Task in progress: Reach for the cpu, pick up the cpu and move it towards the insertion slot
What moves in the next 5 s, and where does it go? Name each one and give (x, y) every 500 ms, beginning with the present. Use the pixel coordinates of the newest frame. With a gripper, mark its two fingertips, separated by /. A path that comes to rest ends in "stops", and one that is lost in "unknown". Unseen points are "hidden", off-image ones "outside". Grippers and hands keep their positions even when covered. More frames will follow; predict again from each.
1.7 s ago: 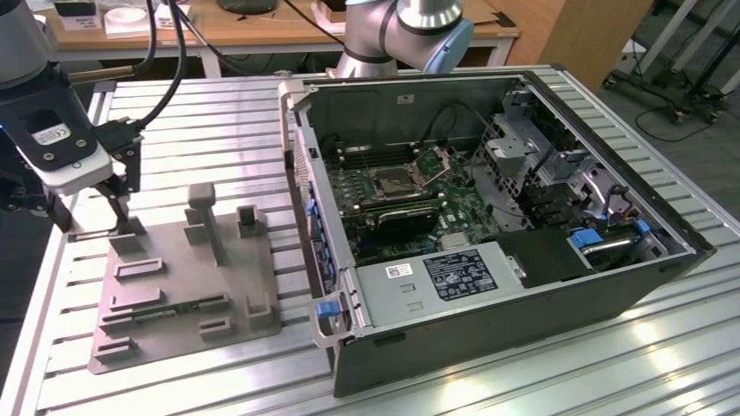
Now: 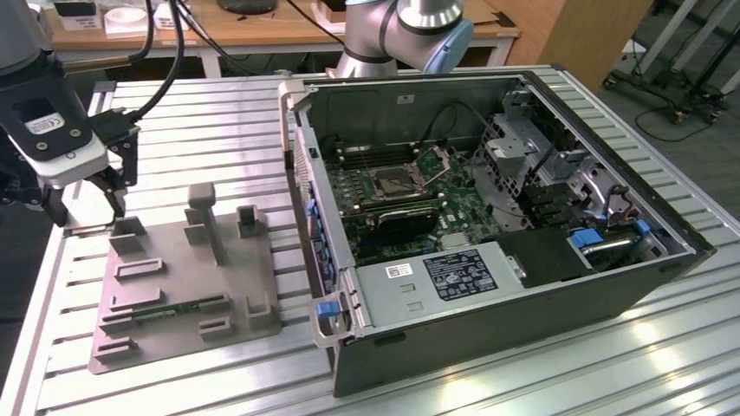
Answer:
silver square cpu: (88, 209) (87, 208) (87, 207) (86, 206) (85, 204) (84, 201) (82, 200) (80, 198) stops
gripper: (159, 258)/(115, 267) (159, 257)/(114, 266) (159, 257)/(114, 265) (158, 255)/(113, 264) (158, 254)/(112, 262) (157, 252)/(111, 260) (155, 249)/(109, 257) (155, 247)/(108, 255) stops

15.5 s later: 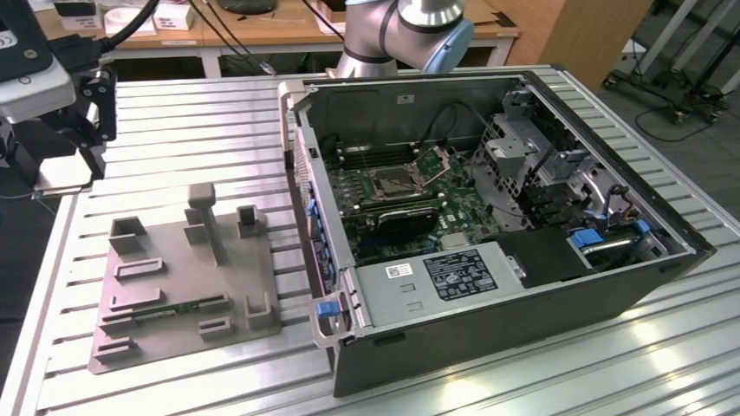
silver square cpu: (64, 173) (64, 173) (65, 173) (64, 172) (64, 171) (64, 169) (62, 166) (57, 159) stops
gripper: (147, 226)/(98, 234) (148, 226)/(99, 234) (149, 226)/(100, 234) (150, 226)/(101, 234) (150, 226)/(101, 234) (150, 223)/(100, 231) (148, 219)/(97, 227) (145, 212)/(94, 220) stops

